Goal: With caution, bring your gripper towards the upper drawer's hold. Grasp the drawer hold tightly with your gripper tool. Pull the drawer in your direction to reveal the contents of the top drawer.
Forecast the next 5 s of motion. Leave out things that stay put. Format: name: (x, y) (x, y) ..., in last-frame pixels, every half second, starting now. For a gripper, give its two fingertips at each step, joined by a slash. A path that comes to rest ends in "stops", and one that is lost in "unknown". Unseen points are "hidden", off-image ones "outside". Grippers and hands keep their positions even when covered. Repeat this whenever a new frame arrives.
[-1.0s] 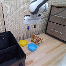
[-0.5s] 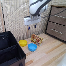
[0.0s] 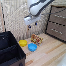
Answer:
gripper: (36, 25)/(31, 27) (36, 21)/(31, 24) (38, 21)/(33, 25) (39, 20)/(35, 24) (41, 18)/(36, 23) (43, 16)/(39, 22) (48, 16)/(45, 22) (48, 15)/(45, 21) (53, 13)/(50, 20) (58, 14)/(54, 20) (63, 13)/(59, 19)

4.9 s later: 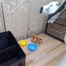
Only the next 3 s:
brown fabric drawer with metal handle: (60, 16) (60, 16) (60, 16) (59, 17) (57, 19) (56, 21) (55, 21)
gripper: (62, 13)/(58, 19) (64, 14)/(61, 20) (63, 16)/(61, 18) (60, 17)/(60, 18) (55, 19)/(55, 20) (50, 21)/(50, 22) (50, 21)/(49, 24)

